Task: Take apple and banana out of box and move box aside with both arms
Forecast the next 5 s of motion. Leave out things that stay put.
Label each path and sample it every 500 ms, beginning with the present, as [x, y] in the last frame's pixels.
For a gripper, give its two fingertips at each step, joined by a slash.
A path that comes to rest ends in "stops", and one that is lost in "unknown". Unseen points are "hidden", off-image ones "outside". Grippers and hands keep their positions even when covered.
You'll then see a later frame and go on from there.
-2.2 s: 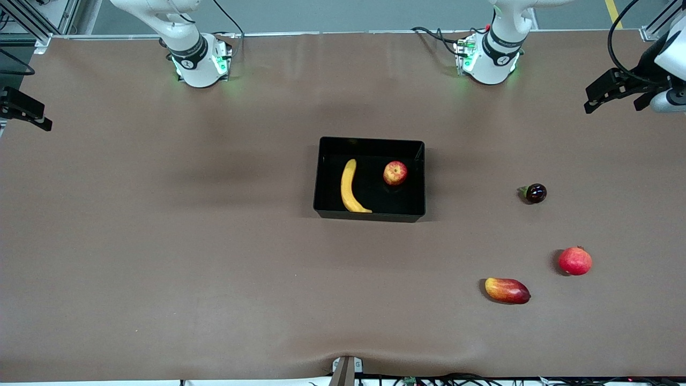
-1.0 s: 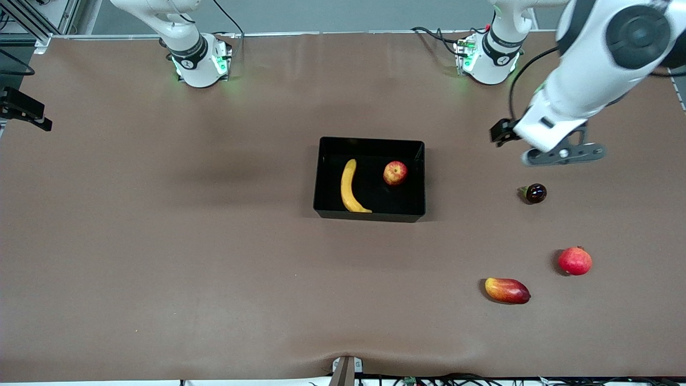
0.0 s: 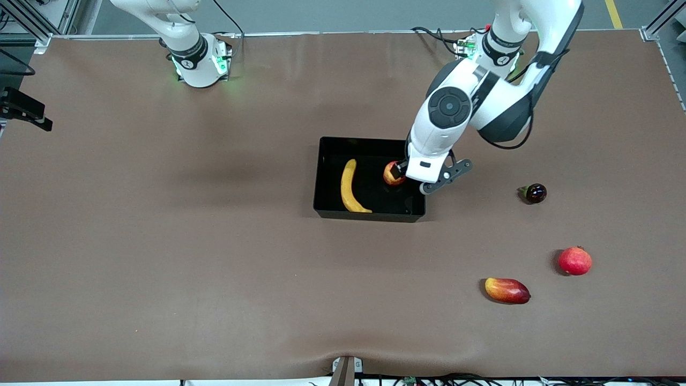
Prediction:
red-yellow apple: [396, 173] hidden hidden hidden [399, 177] hidden [503, 204] [503, 209] [503, 219] [503, 228] [503, 231]
robot's left gripper: [401, 174]/[428, 158] [387, 177]/[410, 160] [384, 180]/[406, 163] [386, 180]/[405, 166] [386, 183]/[404, 168] [409, 194]/[429, 176] [479, 209]/[503, 193] [496, 224]/[518, 210] [496, 236]/[515, 223] stops
robot's right gripper: [1, 130]/[49, 127] [0, 130]/[48, 127] [0, 130]/[48, 127] outside/[47, 126] outside/[46, 126] [4, 133]/[51, 130] [14, 139]/[60, 135] stops

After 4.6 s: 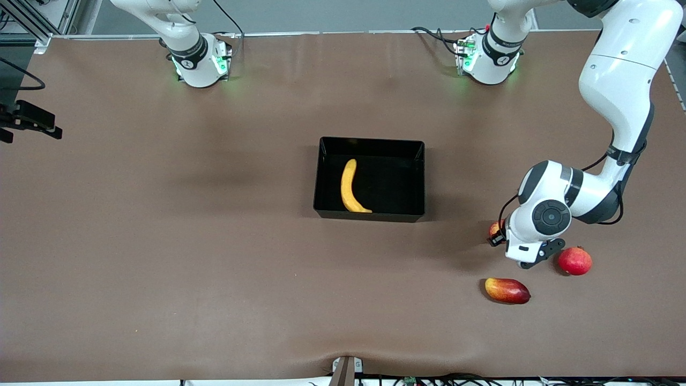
yellow banana: [350, 188] [350, 188] [350, 188] [350, 188] [350, 188] [350, 188] [351, 186] [351, 184] [361, 182] [412, 188] [491, 209]
robot's left gripper: [496, 238]/[515, 226] [494, 241]/[519, 226] [459, 220]/[489, 210] [388, 189]/[420, 186] [348, 183]/[376, 184] [337, 186]/[365, 188] [344, 190]/[357, 190] [343, 190]/[353, 190] [344, 174]/[355, 175] [398, 174]/[412, 175] [476, 200]/[491, 203]
robot's right gripper: [13, 138]/[59, 135] [13, 138]/[58, 135] [14, 138]/[60, 135] [34, 148]/[77, 143] [37, 151]/[79, 146] [40, 153]/[83, 148] [59, 161]/[98, 154] [85, 164]/[121, 157] [127, 163]/[160, 160] [199, 180]/[230, 179] [273, 177]/[302, 178]

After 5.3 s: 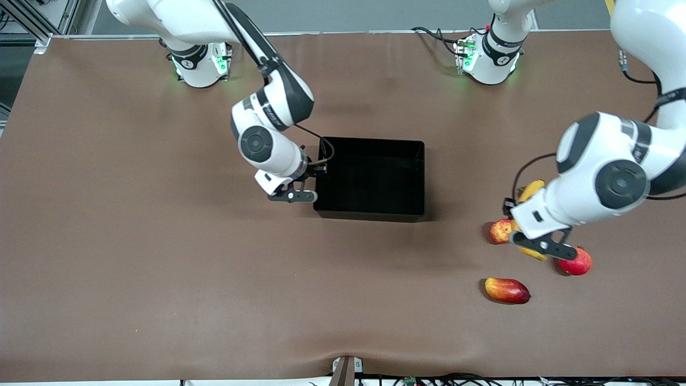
yellow banana: [525, 222] [543, 241] [545, 248] [540, 250] stops
black rectangular box: [370, 179] [370, 179] [369, 180] [348, 186] [273, 195] [184, 201] [151, 206] stops
robot's left gripper: [511, 217]/[525, 221] [531, 235]/[543, 239] [533, 242]/[544, 247] [530, 243]/[540, 248] [526, 240]/[544, 248] [558, 243]/[593, 254] [581, 221]/[622, 227] [628, 179]/[678, 181] [642, 165]/outside [635, 141]/outside [618, 136]/[666, 134]
robot's right gripper: [300, 175]/[328, 176] [308, 176]/[326, 176] [318, 176]/[320, 176] [302, 177]/[303, 178] [215, 186]/[217, 186] [125, 198]/[127, 198] [100, 199]/[101, 200] [99, 200]/[108, 200] [46, 206]/[77, 198] [20, 185]/[66, 174] [27, 132]/[72, 130]

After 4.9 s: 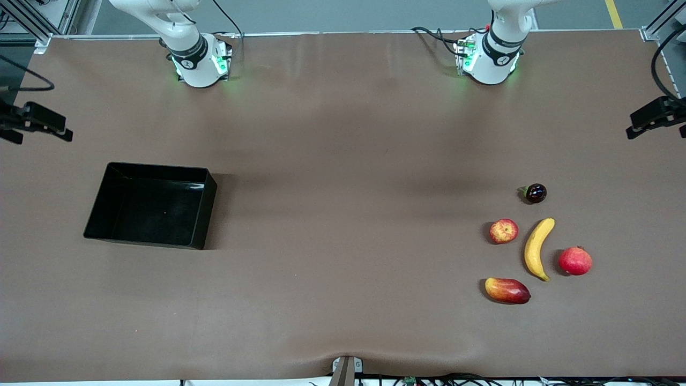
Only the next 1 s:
robot's left gripper: [628, 136]/[678, 134] [585, 124]/[632, 121] [588, 121]/[635, 118]
robot's right gripper: [24, 139]/[70, 137] [41, 124]/[84, 125] [26, 122]/[74, 121]

